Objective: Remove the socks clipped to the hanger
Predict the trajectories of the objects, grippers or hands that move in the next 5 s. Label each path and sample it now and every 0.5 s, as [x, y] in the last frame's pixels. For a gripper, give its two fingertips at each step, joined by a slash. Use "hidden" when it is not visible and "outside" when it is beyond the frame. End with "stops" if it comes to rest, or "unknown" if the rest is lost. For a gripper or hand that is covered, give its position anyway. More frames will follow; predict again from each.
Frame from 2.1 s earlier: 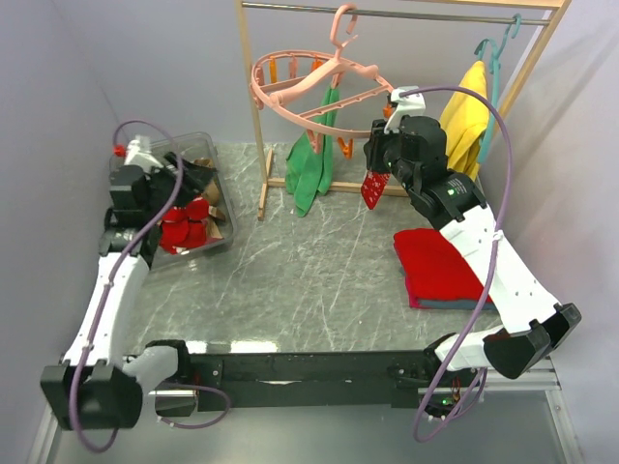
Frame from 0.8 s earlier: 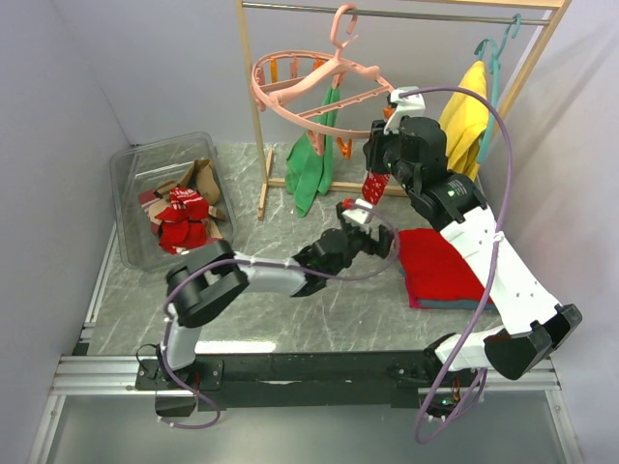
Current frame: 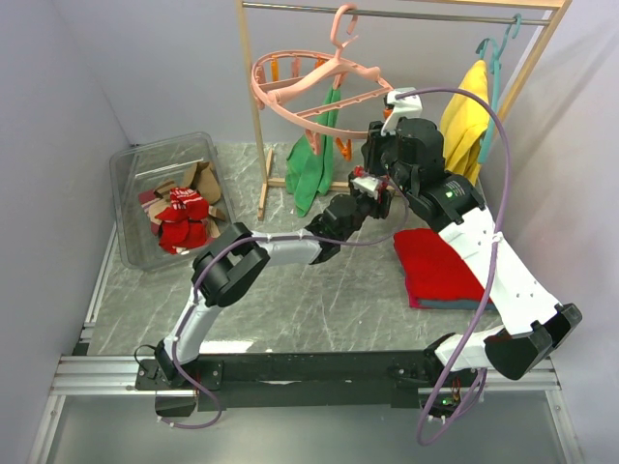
red patterned sock: [380, 178] [382, 183] [384, 189] [384, 203] [379, 209] [374, 213] [372, 216] [373, 216] [373, 217] [374, 218] [372, 228]
robot's left gripper: [376, 182]/[394, 191] [387, 194]/[387, 194] [392, 206]/[392, 206] [388, 224]/[388, 224] [381, 226]/[381, 227] [372, 230]/[373, 231] stops
robot's right gripper: [364, 148]/[374, 146] [363, 150]/[372, 149] [360, 145]/[376, 142] [358, 152]/[391, 149] [395, 139]/[431, 141] [376, 148]/[407, 146] [365, 146]/[396, 143] [358, 146]/[389, 143] [359, 145]/[388, 142] [354, 143]/[380, 140] [360, 142]/[371, 141]

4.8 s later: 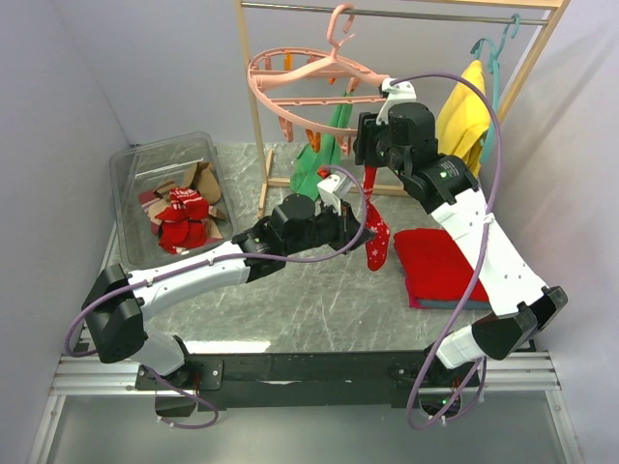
red patterned sock: [374, 218] [366, 249] [338, 288] [270, 231] [182, 157] [168, 183] stops
pink round clip hanger: [321, 85] [320, 84] [320, 84] [320, 84] [320, 84] [320, 84] [320, 84] [322, 84] [326, 88] [333, 89] [345, 90]
robot's left gripper: [373, 234]/[374, 235] [373, 236]/[374, 236] [343, 281]/[343, 281] [277, 228]/[277, 228] [177, 144]/[177, 144] [166, 175]/[168, 170] [158, 164]/[170, 143] [221, 144]/[244, 140] [296, 259]/[316, 267] [301, 278]/[320, 288] [288, 270]/[306, 281]
robot's right gripper: [355, 144]/[374, 142] [361, 140]/[371, 139] [362, 142]/[371, 141] [361, 144]/[370, 143] [361, 144]/[370, 144] [359, 145]/[368, 144] [359, 146]/[367, 145] [358, 147]/[367, 146] [353, 154]/[376, 153] [353, 184]/[387, 182] [327, 262]/[347, 258]

